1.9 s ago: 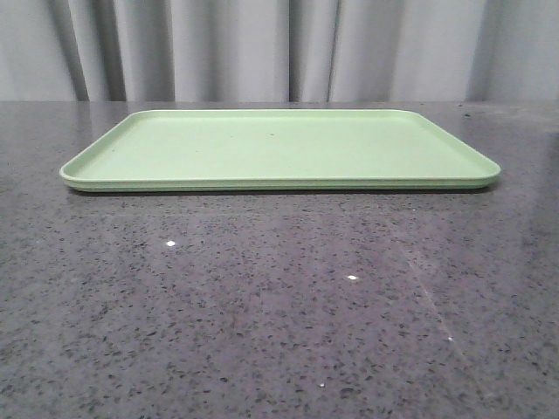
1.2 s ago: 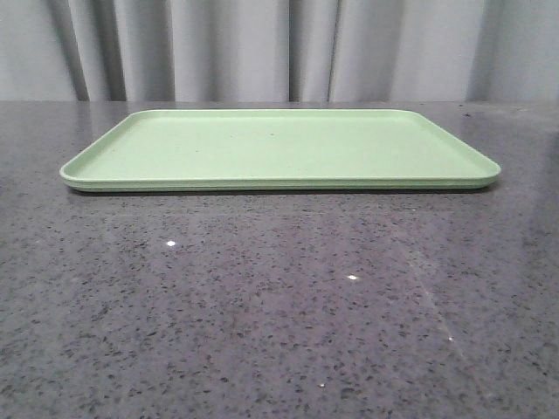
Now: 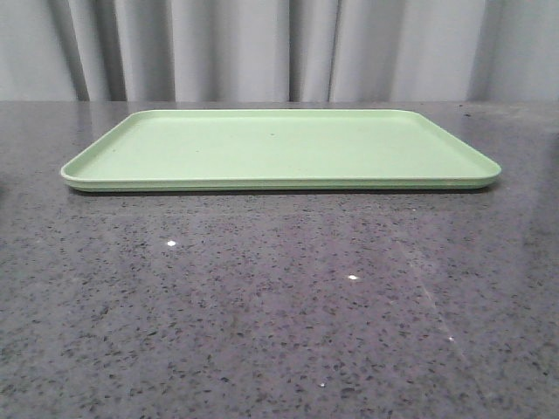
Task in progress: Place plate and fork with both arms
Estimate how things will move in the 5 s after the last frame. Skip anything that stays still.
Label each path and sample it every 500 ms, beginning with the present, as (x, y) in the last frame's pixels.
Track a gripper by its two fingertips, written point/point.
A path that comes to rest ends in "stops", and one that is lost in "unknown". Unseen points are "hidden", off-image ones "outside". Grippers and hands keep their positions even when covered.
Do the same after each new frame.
pale pink plate: hidden hidden (17, 83) (61, 53) (153, 55) (238, 89) (261, 122) (260, 133) (262, 135) (263, 140) (263, 140)
yellow fork: hidden hidden hidden hidden (188, 52) (273, 88) (290, 120) (289, 130) (290, 132) (291, 138) (291, 138)
light blue spoon: hidden hidden hidden hidden (145, 50) (234, 86) (254, 120) (253, 130) (254, 132) stops
robot's left gripper: outside outside outside outside (61, 57)/(64, 55) (157, 94)/(160, 92) (175, 126)/(177, 124) (177, 141)/(179, 139) (178, 142)/(180, 141) (175, 144)/(187, 136) (159, 134)/(194, 111)

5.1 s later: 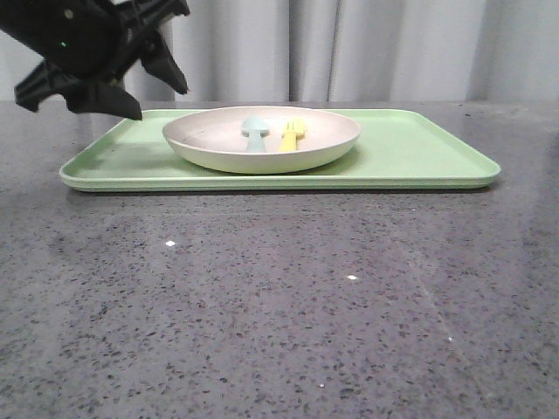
robot's left gripper: (147, 111)/(183, 89) outside outside outside stops
robot's right gripper: outside outside outside outside outside outside (301, 57)/(347, 60) (266, 112)/(309, 111) (276, 111)/(319, 109) (277, 112)/(319, 111) (272, 147)/(314, 146)

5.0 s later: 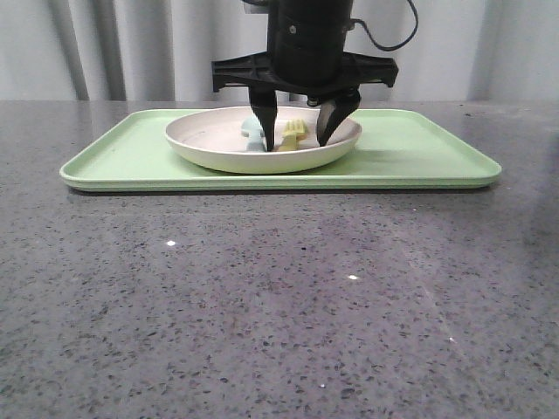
yellow fork: (291, 138) (296, 139) (298, 139) (304, 122) (346, 87) (383, 74) (403, 106) (399, 129) (393, 142) (388, 148) (387, 148)
robot's right gripper: (272, 147)/(314, 146) (283, 148)/(304, 148) (286, 148)/(301, 148) (291, 139)/(306, 139) (318, 74)/(334, 74) (377, 73)/(392, 72) (390, 113)/(399, 113) (386, 140)/(394, 140) (380, 149)/(388, 148) (375, 161)/(382, 160) (371, 160)/(379, 161)

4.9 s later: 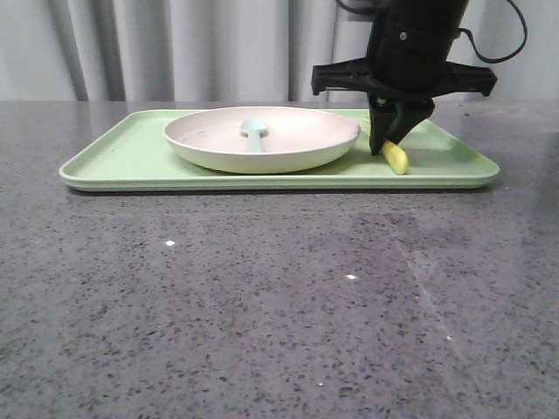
yellow fork: (387, 148) (387, 147) (388, 146) (390, 146) (391, 149) (393, 151) (395, 151) stops
robot's right gripper: (373, 161)/(381, 161) (369, 159)/(377, 160) (375, 158)/(382, 159) (374, 157)/(384, 159) (371, 158)/(387, 160) (363, 155)/(393, 160) (389, 148)/(421, 150) outside outside outside outside

